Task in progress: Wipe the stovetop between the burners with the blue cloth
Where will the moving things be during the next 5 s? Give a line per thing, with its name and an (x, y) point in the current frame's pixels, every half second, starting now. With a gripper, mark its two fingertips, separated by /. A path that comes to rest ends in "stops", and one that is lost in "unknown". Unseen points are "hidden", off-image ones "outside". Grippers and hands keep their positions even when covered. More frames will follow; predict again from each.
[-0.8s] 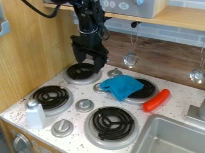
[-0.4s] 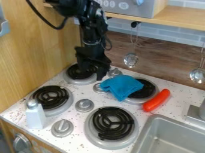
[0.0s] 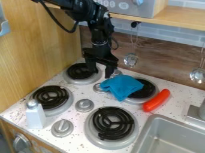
blue cloth: (122, 86) (122, 86) (121, 87) (120, 88) (119, 89) (110, 92) (100, 96) (84, 107) (71, 125) (75, 121) (89, 106)
black robot gripper: (92, 71)/(107, 79) (101, 72)/(116, 78) (106, 76)/(119, 80) (103, 84)/(113, 88) (101, 91)/(108, 95) (92, 96)/(97, 99) (83, 100)/(86, 102) (69, 112)/(72, 114) (53, 127)/(56, 129) (57, 121)/(61, 124) (73, 106)/(76, 108)

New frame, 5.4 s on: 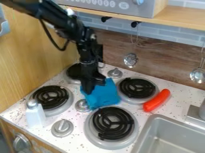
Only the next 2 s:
blue cloth: (101, 94) (92, 99) (81, 109) (83, 113) (84, 118)
black robot gripper: (85, 93)/(88, 95) (81, 105)/(84, 107) (71, 116)/(74, 118) (75, 117)/(79, 119) (79, 118)/(83, 120)

